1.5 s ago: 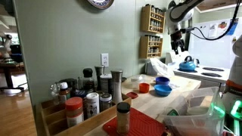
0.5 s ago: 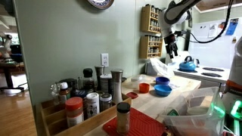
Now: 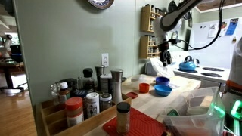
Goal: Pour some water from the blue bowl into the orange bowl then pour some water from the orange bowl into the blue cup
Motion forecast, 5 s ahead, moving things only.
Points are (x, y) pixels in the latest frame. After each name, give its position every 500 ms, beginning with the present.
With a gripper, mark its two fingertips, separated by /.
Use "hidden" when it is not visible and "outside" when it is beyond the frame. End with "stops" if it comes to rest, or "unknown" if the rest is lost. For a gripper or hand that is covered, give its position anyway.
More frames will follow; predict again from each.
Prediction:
light blue bowl: (163, 90) (163, 90) (163, 90) (163, 90) (163, 90) (163, 90) (163, 90) (163, 91) (164, 90) (164, 87) (162, 82)
gripper: (169, 64)/(166, 67) (166, 66)/(163, 68) (168, 73)/(165, 75) (170, 79)/(168, 81) (169, 84)/(167, 85) (168, 85)/(165, 87) (167, 87)/(165, 88) (165, 88)/(165, 88) (165, 88)/(165, 88) (168, 84)/(167, 84) (167, 81)/(167, 81)

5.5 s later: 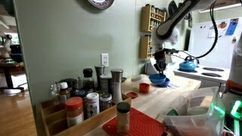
light blue bowl: (157, 79) (155, 79) (153, 79) (153, 79) stops
gripper: (162, 76)/(162, 76) (160, 76)/(160, 76) (159, 76)/(159, 76) (159, 76)/(158, 76) (158, 75)/(158, 75) (159, 75)/(158, 76) (158, 75)/(158, 75) stops

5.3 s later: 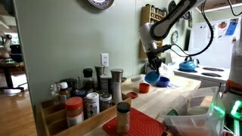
light blue bowl: (152, 77) (151, 77) (151, 76) (152, 76) (151, 76) (151, 76) (151, 76) (151, 76) (153, 76) (160, 79) (164, 84)
gripper: (158, 73)/(158, 74) (157, 73)/(157, 73) (157, 72)/(157, 73) (157, 72)/(157, 72) (157, 71)/(156, 72) (157, 71)/(156, 72) (157, 71)/(157, 72) (156, 72)/(156, 72) (157, 73)/(156, 73) (162, 76)/(162, 76) (167, 81)/(167, 81)

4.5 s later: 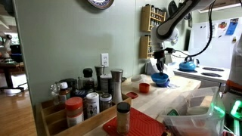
light blue bowl: (160, 79) (164, 84) (168, 89) (167, 91) stops
small orange bowl: (144, 88) (144, 88) (144, 88) (144, 88) (144, 88) (144, 88) (144, 88) (144, 88) (145, 87) (146, 85) (148, 83)
gripper: (162, 76)/(162, 76) (167, 81)/(167, 81) (169, 85)/(169, 86) (168, 87)/(168, 88) (165, 82)/(163, 83) (157, 77)/(153, 79) (152, 79)/(148, 81) (149, 81)/(145, 83) (147, 84)/(144, 85) (146, 85)/(145, 85) (150, 79)/(150, 79)

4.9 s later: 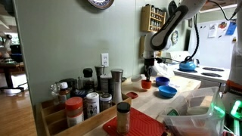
small orange bowl: (146, 84) (152, 79) (158, 74) (162, 70) (164, 70) (165, 70) (166, 70) (166, 70) (167, 69) stops
gripper: (148, 82)/(148, 82) (159, 71)/(158, 71) (162, 68)/(162, 68) (162, 67)/(162, 67) (164, 67)/(164, 67) (165, 67)/(165, 67) (165, 67)/(165, 67) (165, 66)/(165, 66) stops

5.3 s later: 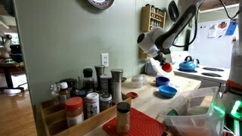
small orange bowl: (167, 67) (167, 67) (167, 65) (167, 64) (166, 63) (166, 61) (166, 60) (166, 60) (165, 62) (161, 68) (156, 74)
gripper: (165, 64)/(165, 64) (165, 63)/(165, 63) (165, 62)/(165, 62) (165, 61)/(165, 61) (164, 59)/(165, 60) (164, 58)/(164, 58) (164, 57)/(164, 57) (164, 56)/(164, 57) (163, 58)/(164, 58) (160, 63)/(160, 63) (154, 69)/(154, 69)

